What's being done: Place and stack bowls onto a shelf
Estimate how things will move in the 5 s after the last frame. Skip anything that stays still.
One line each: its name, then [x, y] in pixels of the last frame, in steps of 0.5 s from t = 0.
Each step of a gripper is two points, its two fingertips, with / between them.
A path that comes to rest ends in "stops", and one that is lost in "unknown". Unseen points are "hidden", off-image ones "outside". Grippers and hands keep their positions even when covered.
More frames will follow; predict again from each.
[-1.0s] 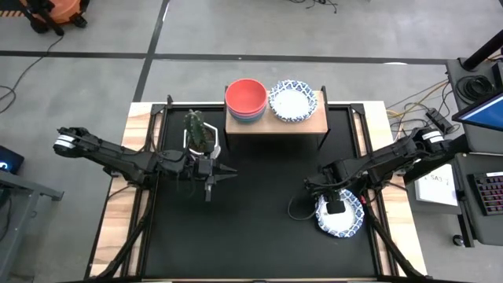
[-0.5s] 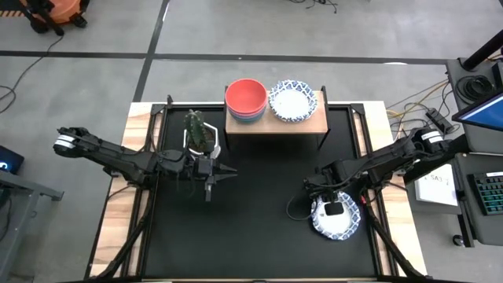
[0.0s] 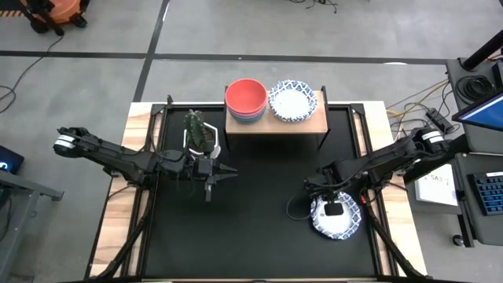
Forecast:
blue and white patterned bowl: [336, 215] [322, 175] [309, 135] [300, 109] [299, 105] [297, 101] [296, 98] [294, 96] [292, 94] stops
left gripper: [237, 171]/[237, 175] [234, 167]/[234, 172] [230, 164]/[230, 168] stops
right gripper: [328, 204]/[325, 199] [324, 164]/[324, 161] [320, 124]/[322, 123] [316, 99]/[320, 98] [312, 94]/[316, 93] [308, 90]/[311, 88] [303, 91]/[306, 91] [299, 94]/[301, 97] [294, 96]/[296, 100] [287, 98]/[289, 102] [285, 101]/[286, 104]

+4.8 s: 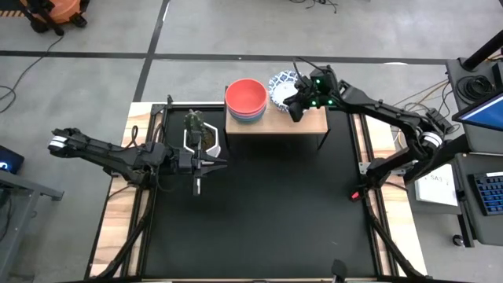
left gripper: [227, 162]/[227, 166] [227, 162]/[227, 166] [227, 162]/[227, 166] [210, 159]/[210, 164] [196, 157]/[196, 161] [189, 156]/[189, 160] [198, 167]/[198, 171] [202, 171]/[202, 175] stops
right gripper: [284, 100]/[284, 104] [288, 102]/[288, 105] [293, 102]/[294, 106] [303, 127]/[304, 131] [316, 148]/[316, 153] [328, 155]/[328, 160] [320, 159]/[320, 163] stops

